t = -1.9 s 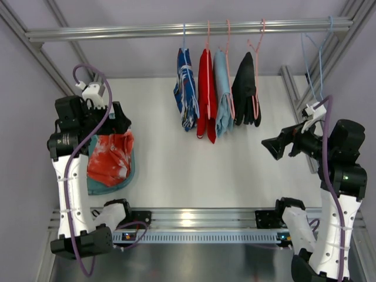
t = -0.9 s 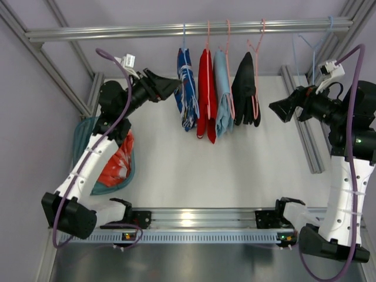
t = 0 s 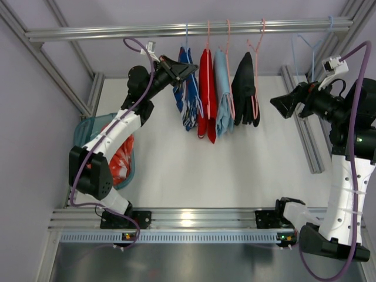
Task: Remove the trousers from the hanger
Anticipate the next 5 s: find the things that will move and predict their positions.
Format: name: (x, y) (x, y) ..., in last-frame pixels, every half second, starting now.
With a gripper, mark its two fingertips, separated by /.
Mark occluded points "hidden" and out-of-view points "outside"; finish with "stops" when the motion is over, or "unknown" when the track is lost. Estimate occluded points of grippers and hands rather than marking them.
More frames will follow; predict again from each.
blue patterned trousers: (188, 89) (187, 85) (187, 83) (183, 98) (181, 100) (180, 101) (175, 119) (190, 129) (189, 126) (189, 123) (189, 122)
light blue wire hanger: (192, 73) (190, 71) (188, 71) (181, 90) (178, 96) (177, 97) (179, 103) (187, 110) (188, 106) (189, 103) (189, 102)
robot's left gripper: (198, 66)/(198, 66) (198, 57)/(199, 57) (195, 68)/(195, 67) (187, 91)/(187, 91) (184, 92)/(184, 92) (185, 93)/(185, 93) (171, 94)/(176, 99) (152, 124)/(166, 140) (166, 139)/(177, 153) (175, 136)/(186, 151) (175, 128)/(189, 140)
robot's right gripper: (272, 99)/(292, 94) (272, 95)/(290, 89) (268, 88)/(283, 81) (213, 81)/(221, 74) (178, 79)/(183, 75) (163, 84)/(166, 83) (164, 90)/(165, 90) (173, 88)/(173, 89) (176, 81)/(177, 81) (177, 77)/(177, 78) (177, 77)/(177, 77)

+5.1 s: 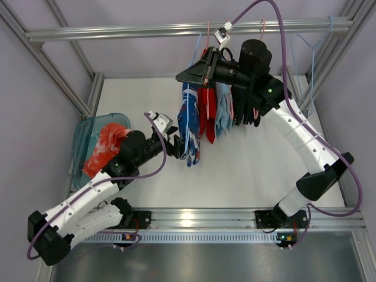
blue patterned trousers: (189, 122) (186, 117) (180, 117) (177, 123) (181, 127) (187, 129) (195, 121) (193, 119) (192, 114) (193, 110) (189, 109)
light blue wire hanger: (189, 102) (190, 101) (194, 102) (196, 104) (198, 102) (201, 102) (204, 99) (203, 96) (202, 95) (201, 95) (199, 95)
robot's left gripper: (178, 128)/(191, 140) (181, 123)/(185, 125) (173, 121)/(174, 122) (173, 121)/(175, 122) (174, 133)/(175, 134) (177, 135)/(180, 141) (180, 132)/(188, 144) (188, 128)/(196, 139) (184, 117)/(192, 124) (187, 116)/(190, 118) (184, 110)/(184, 110)
robot's right gripper: (177, 77)/(177, 77) (177, 77)/(178, 77) (183, 86)/(184, 86) (190, 90)/(191, 90) (194, 83)/(194, 83) (194, 84)/(194, 84) (196, 80)/(196, 81) (195, 79)/(196, 80) (195, 78)/(196, 79) (193, 80)/(193, 80) (191, 79)/(191, 80)

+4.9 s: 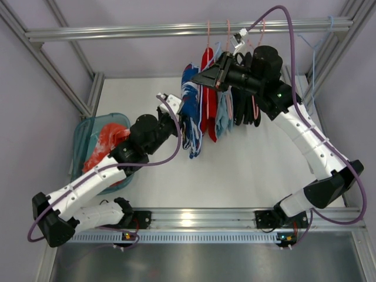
blue patterned trousers: (190, 109) (179, 114) (163, 79) (100, 82) (63, 156) (73, 166) (104, 155) (113, 152) stops
light blue wire hanger: (199, 94) (194, 101) (194, 110) (192, 116) (195, 116) (199, 118) (209, 122) (245, 113) (303, 117) (301, 96) (305, 79)
robot's left gripper: (185, 112)/(186, 112) (172, 95)/(172, 96) (146, 53)/(146, 54) (71, 60)/(72, 60) (23, 145)/(24, 144) (56, 152)/(57, 152) (92, 128)/(93, 128) (103, 124)/(125, 126) (104, 106)/(127, 109) (102, 101)/(126, 104) (103, 103)/(127, 106)
robot's right gripper: (191, 79)/(192, 80) (190, 84)/(190, 85) (189, 96)/(190, 97) (191, 102)/(191, 102) (195, 103)/(195, 103) (199, 107)/(199, 107) (211, 115)/(211, 115) (250, 113)/(250, 113) (306, 117)/(306, 117) (303, 87)/(303, 87) (298, 59)/(298, 59)

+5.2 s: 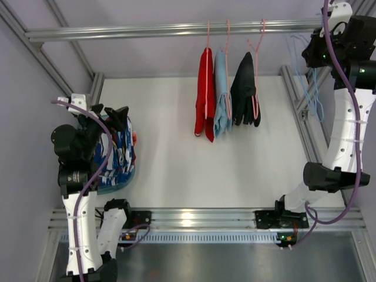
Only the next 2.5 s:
robot's left gripper: (102, 104)/(127, 107) (96, 105)/(122, 108) (95, 109)/(121, 112) (106, 116)/(129, 117) (112, 122)/(133, 125) (111, 123)/(132, 126)
robot's right gripper: (304, 53)/(304, 53) (303, 48)/(303, 48) (291, 56)/(304, 56) (295, 61)/(321, 57) (274, 128)/(297, 120) (264, 153)/(284, 144)

